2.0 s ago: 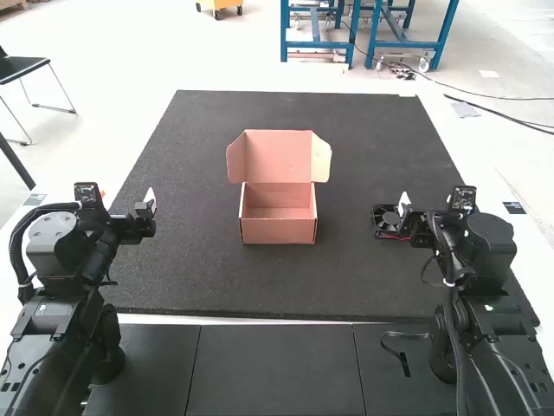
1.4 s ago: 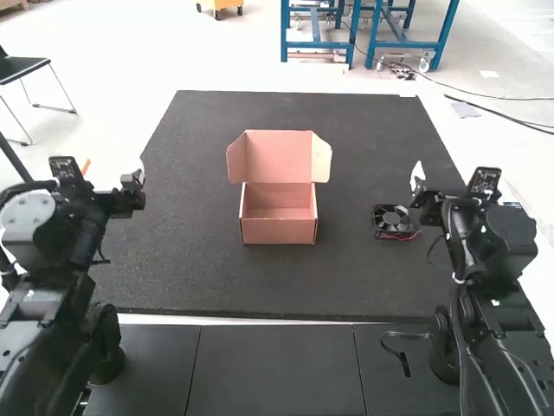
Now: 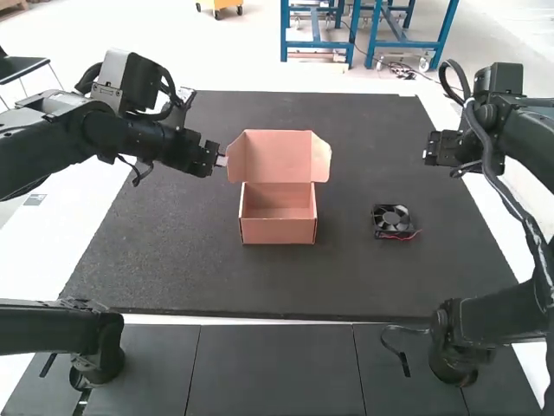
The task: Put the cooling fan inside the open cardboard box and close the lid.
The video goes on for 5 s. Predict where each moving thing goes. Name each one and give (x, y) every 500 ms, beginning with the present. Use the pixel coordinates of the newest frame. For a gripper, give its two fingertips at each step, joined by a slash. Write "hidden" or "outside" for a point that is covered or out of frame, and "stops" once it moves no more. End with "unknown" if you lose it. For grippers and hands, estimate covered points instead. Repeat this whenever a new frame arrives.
black cooling fan: (393, 222) (393, 222) (393, 222) (393, 222) (393, 222) (393, 222) (395, 222) (394, 221) (383, 211) (373, 201) (348, 206)
robot's left gripper: (184, 151)/(222, 160) (180, 146)/(219, 156) (180, 146)/(219, 155) (180, 146)/(219, 155) (181, 145)/(219, 154) (181, 145)/(219, 154) (181, 144)/(219, 153) (180, 140)/(219, 148) (176, 148)/(215, 156) (165, 176)/(204, 186) (162, 178)/(201, 188)
robot's right gripper: (431, 162)/(473, 165) (426, 202)/(465, 201) (417, 214)/(452, 213) (410, 208)/(443, 208) (409, 215)/(442, 216) (406, 220)/(439, 222) (407, 224)/(437, 226) (412, 225)/(412, 225) (419, 211)/(419, 211) (404, 200)/(404, 200) (361, 218)/(361, 218)

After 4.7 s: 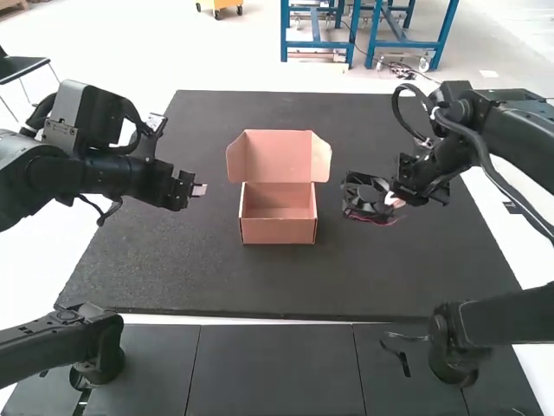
black cooling fan: (369, 198) (334, 212) (299, 226) (276, 215) (275, 202) (278, 192) (276, 193) (276, 197) (277, 205) (275, 211) (274, 216)
robot's left gripper: (162, 178)/(202, 189) (162, 179)/(201, 188) (163, 175)/(203, 182) (164, 171)/(204, 178) (163, 170)/(203, 177) (162, 170)/(202, 176) (164, 171)/(204, 177) (164, 179)/(203, 185) stops
robot's right gripper: (388, 205)/(388, 205) (345, 219)/(345, 219) (318, 231)/(318, 231) (292, 216)/(292, 216) (294, 204)/(294, 204) (297, 195)/(297, 195) (294, 194)/(294, 194) (295, 198)/(295, 198) (294, 207)/(294, 207) (286, 208)/(300, 209) (272, 185)/(299, 187)

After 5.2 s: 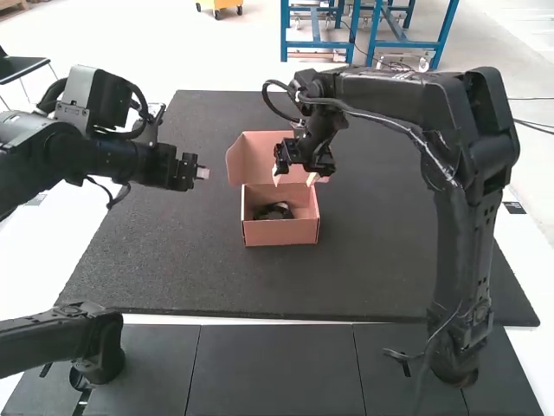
robot's left gripper: (164, 173)/(204, 175) (150, 153)/(191, 151) (156, 160)/(196, 159) (160, 152)/(200, 151) (167, 153)/(205, 153) (188, 144)/(224, 146) (198, 144)/(234, 146) (198, 150)/(234, 152) (199, 156)/(234, 157) (207, 157)/(242, 159) (206, 159)/(241, 160)
robot's right gripper: (276, 182)/(306, 181) (301, 140)/(331, 131) (323, 151)/(353, 143) (317, 159)/(346, 151) (312, 152)/(339, 145) (311, 151)/(338, 144) (315, 153)/(341, 147) (319, 141)/(346, 135) (321, 152)/(344, 147) (323, 152)/(338, 149) (328, 156)/(333, 155)

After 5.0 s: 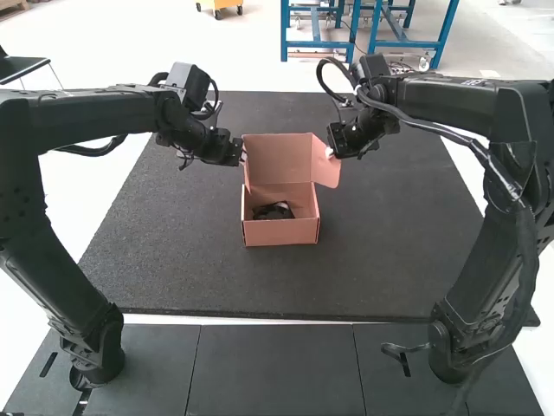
pink cardboard box: (282, 189) (282, 188) (280, 188) (282, 191) (282, 194) (282, 195) (282, 205) (282, 210) stops
robot's left gripper: (206, 159)/(241, 160) (207, 159)/(242, 160) (208, 160)/(243, 161) (207, 165)/(242, 166) (208, 187)/(243, 189) (209, 190)/(244, 193) (207, 194)/(242, 198) (189, 200)/(225, 206) (181, 154)/(219, 157) (206, 158)/(243, 165) (217, 161)/(253, 168)
robot's right gripper: (328, 156)/(333, 155) (326, 156)/(327, 156) (313, 164)/(313, 164) (309, 169)/(309, 169) (311, 176)/(311, 176) (310, 179)/(310, 179) (314, 198)/(314, 198) (304, 205)/(332, 197) (307, 163)/(338, 155) (322, 151)/(355, 143) (329, 157)/(362, 149)

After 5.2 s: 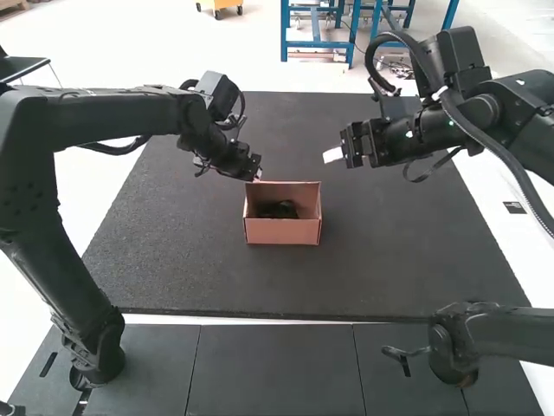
robot's left gripper: (220, 170)/(255, 177) (220, 199)/(254, 208) (224, 206)/(258, 214) (217, 193)/(252, 199) (173, 173)/(211, 175) (152, 165)/(192, 169) (139, 165)/(180, 168) (133, 163)/(174, 169) (138, 173)/(177, 178) (120, 194)/(159, 190) (119, 196)/(161, 198)
robot's right gripper: (329, 159)/(363, 151) (329, 159)/(363, 151) (329, 159)/(363, 151) (331, 172)/(364, 163) (334, 174)/(367, 165) (351, 168)/(388, 161) (394, 159)/(436, 158) (413, 146)/(459, 144) (401, 175)/(443, 171) (393, 200)/(432, 199) (399, 199)/(440, 202)

